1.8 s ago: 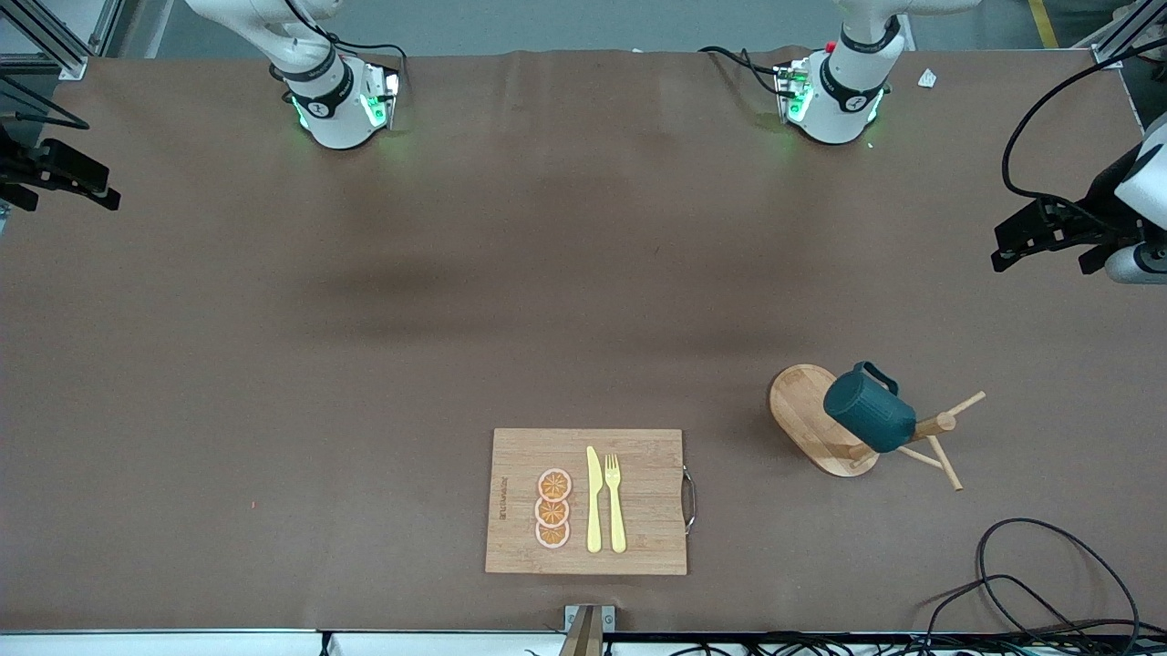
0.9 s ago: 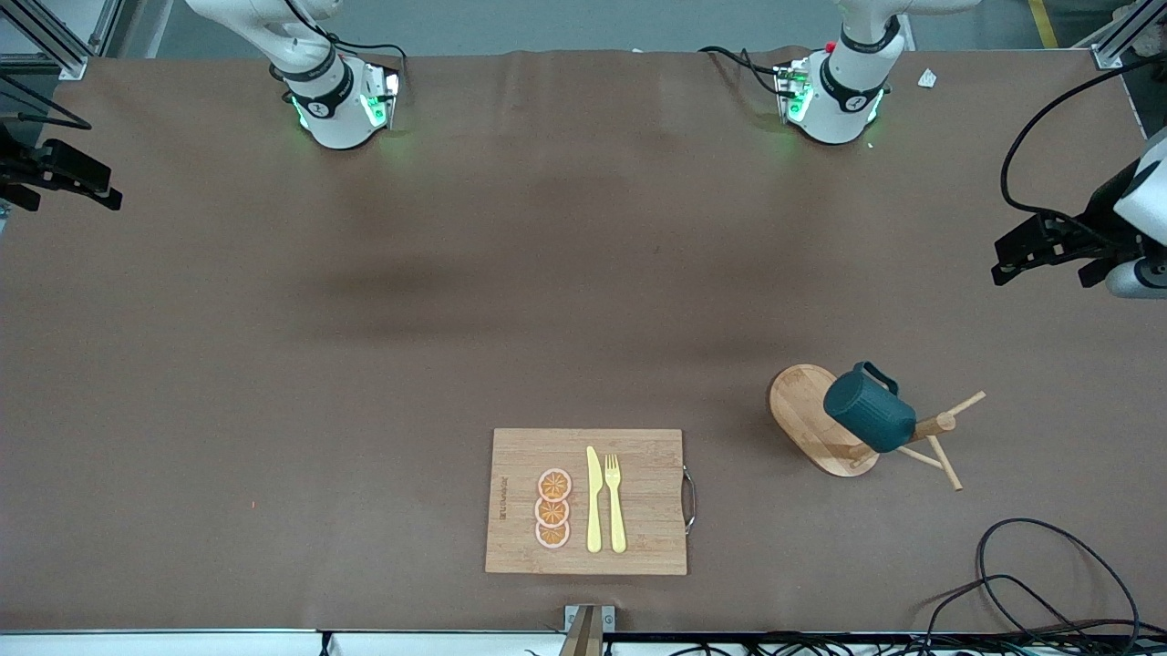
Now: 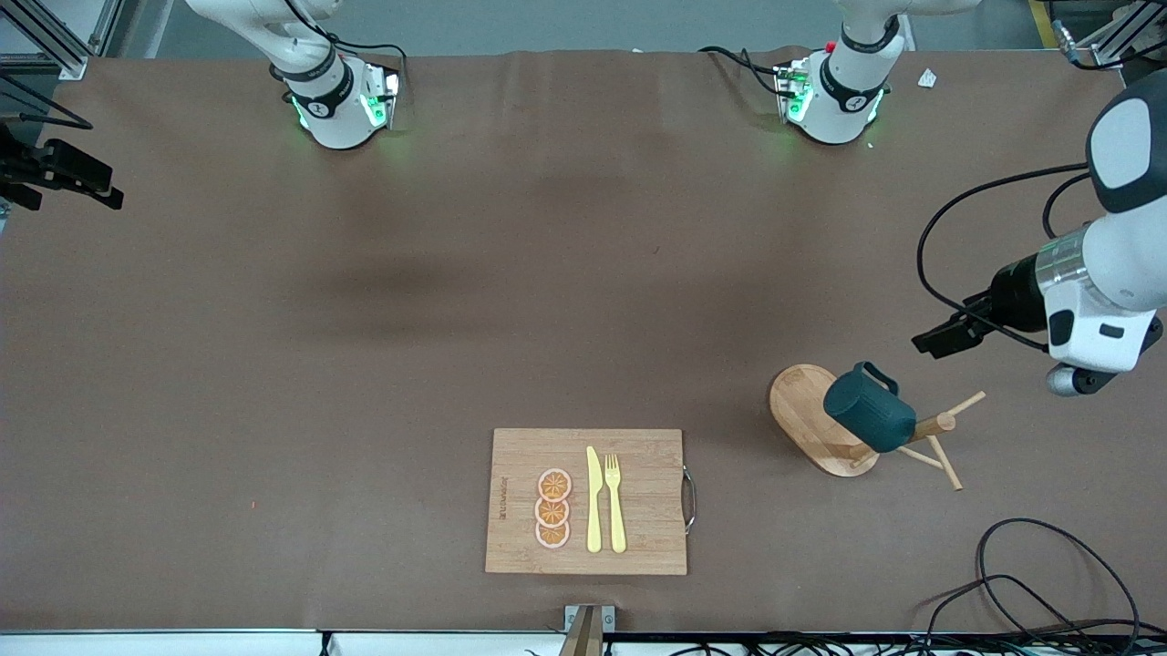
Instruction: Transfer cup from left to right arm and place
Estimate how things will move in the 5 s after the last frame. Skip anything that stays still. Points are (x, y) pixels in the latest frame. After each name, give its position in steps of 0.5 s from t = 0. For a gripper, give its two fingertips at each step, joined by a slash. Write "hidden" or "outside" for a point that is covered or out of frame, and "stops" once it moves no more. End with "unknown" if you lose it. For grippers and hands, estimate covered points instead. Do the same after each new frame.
dark teal cup: (870, 408) (870, 408) (870, 408) (870, 408) (870, 408) (867, 413) (865, 415) (835, 402) (779, 376) (707, 343) (618, 299)
robot's left gripper: (920, 344)/(966, 309) (892, 400)/(921, 351) (883, 425)/(907, 375) (871, 436)/(895, 387) (865, 441)/(888, 392) (855, 437)/(876, 396) (861, 441)/(879, 399) (830, 425)/(846, 379) (780, 403)/(798, 356) (680, 353)/(714, 317) (583, 294)/(631, 274)

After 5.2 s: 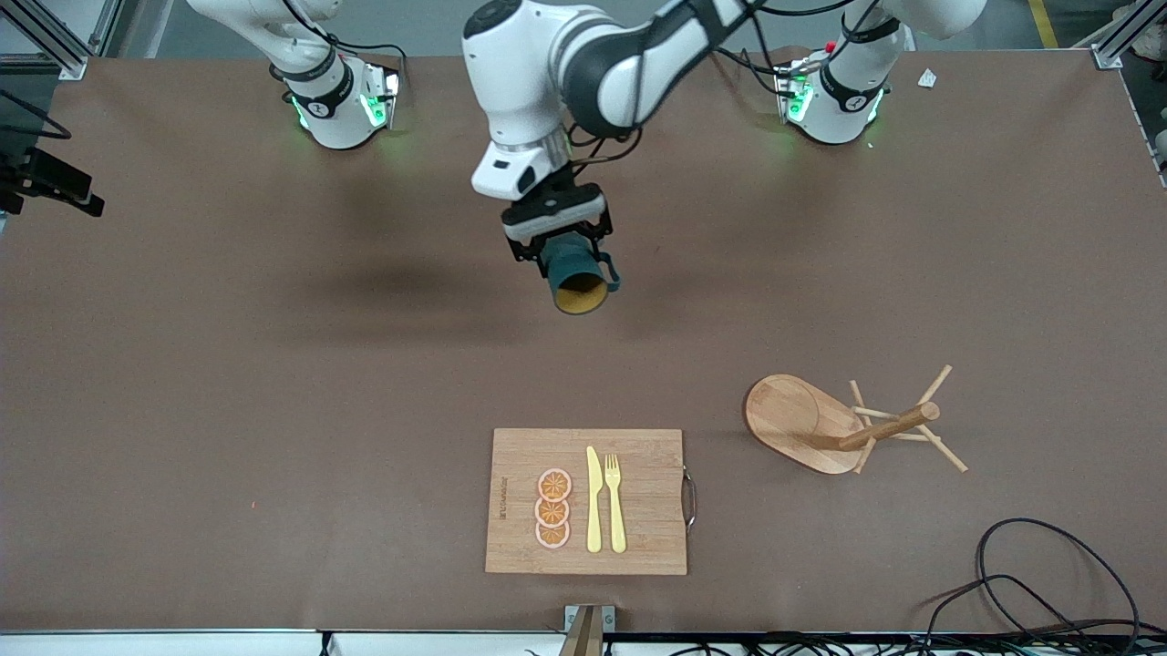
dark teal cup: (576, 277) (527, 265) (499, 263) (509, 277) (524, 284) stops
robot's left gripper: (546, 273)/(594, 259) (496, 255)/(541, 248) (471, 253)/(515, 250) (494, 279)/(533, 278) (502, 284)/(540, 282) (512, 272)/(556, 263) (508, 245)/(552, 231) (507, 222)/(562, 209) (570, 259)/(634, 253) (695, 318)/(768, 316) (804, 317)/(881, 308)
robot's right gripper: (24, 208)/(99, 210) (50, 274)/(118, 278) (65, 318)/(129, 322) (83, 333)/(143, 340) (94, 342)/(152, 352) (128, 333)/(178, 359) (199, 318)/(239, 360) (270, 293)/(300, 341) (374, 270)/(388, 321) (457, 236)/(457, 285) (512, 226)/(505, 272)

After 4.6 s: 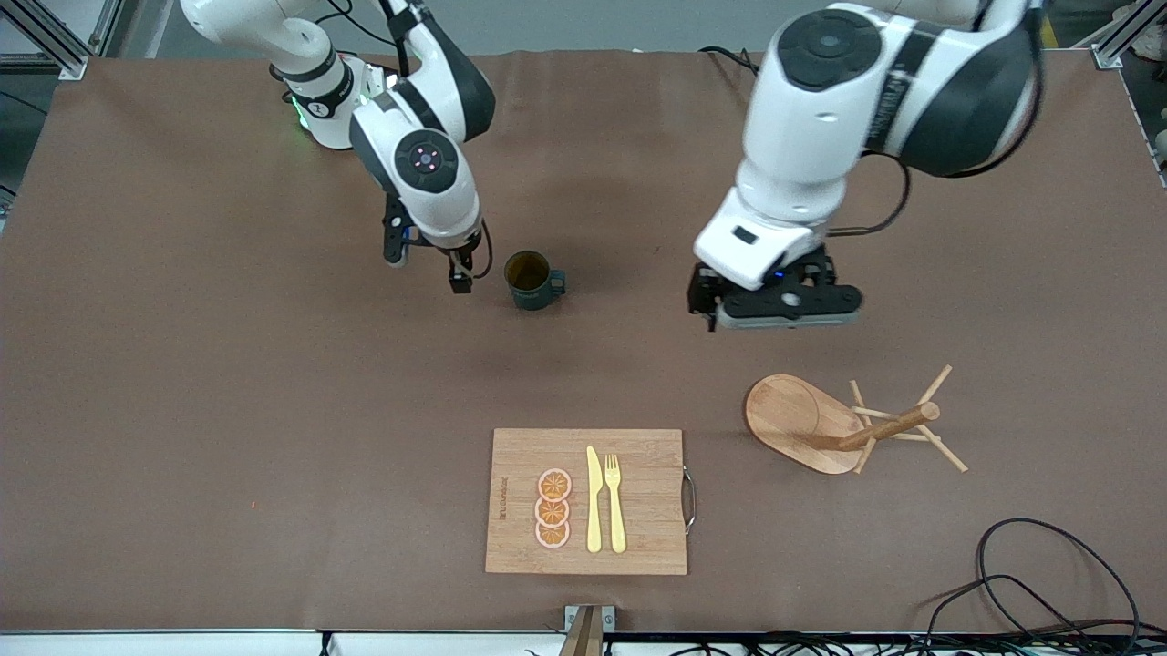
dark teal cup: (532, 281) (532, 281) (532, 281) (532, 281) (531, 282) (488, 309) (421, 324) (341, 333) (260, 341) (234, 353) (244, 358)
robot's left gripper: (713, 325)/(786, 322) (817, 313)/(895, 306) (907, 305)/(989, 315) (984, 269)/(1072, 286) (1006, 245)/(1092, 258) (1007, 215)/(1094, 225) (1004, 214)/(1091, 223) (1003, 225)/(1090, 233) (998, 247)/(1084, 255) stops
robot's right gripper: (466, 232)/(465, 280) (516, 226)/(509, 272) (538, 232)/(531, 273) (535, 251)/(532, 269) (526, 258)/(526, 260) (480, 288)/(481, 290) (411, 319)/(413, 320) (320, 338)/(322, 337) (226, 357)/(228, 355) (218, 374)/(219, 372) (231, 378)/(232, 376)

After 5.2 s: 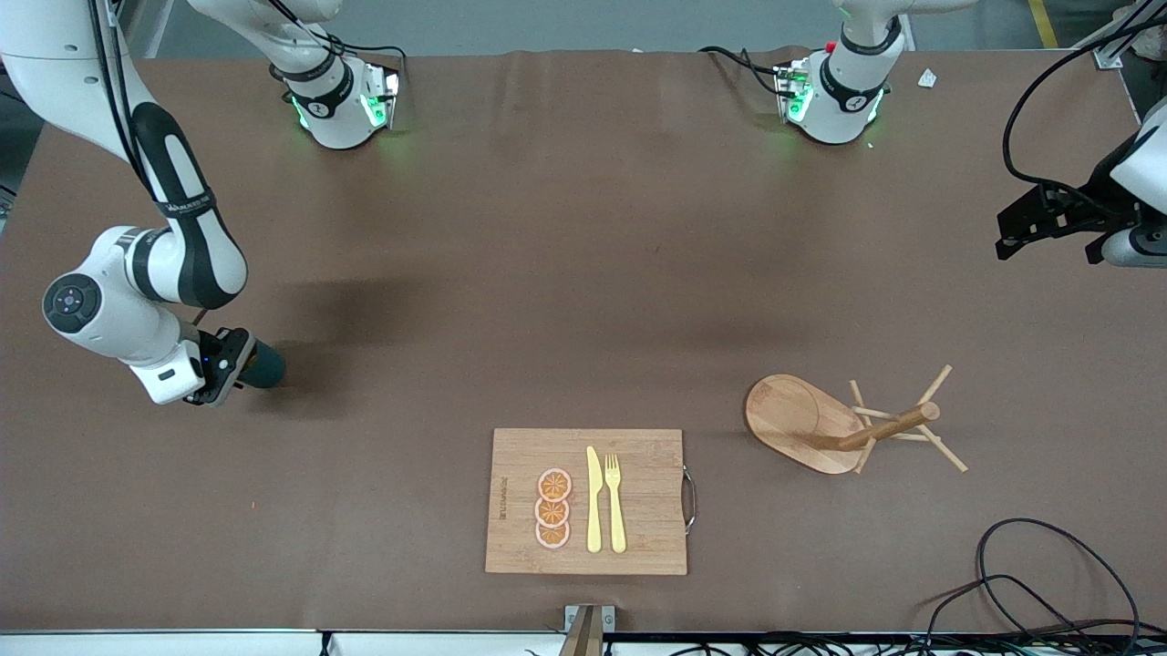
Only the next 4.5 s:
robot's right gripper: (235, 385)/(241, 374) (201, 391)/(228, 348) (143, 356)/(194, 322) (111, 313)/(173, 297) (51, 281)/(122, 280) (55, 263)/(125, 262) (59, 255)/(130, 253) (40, 249)/(114, 247) (32, 222)/(108, 222) (21, 193)/(97, 197)

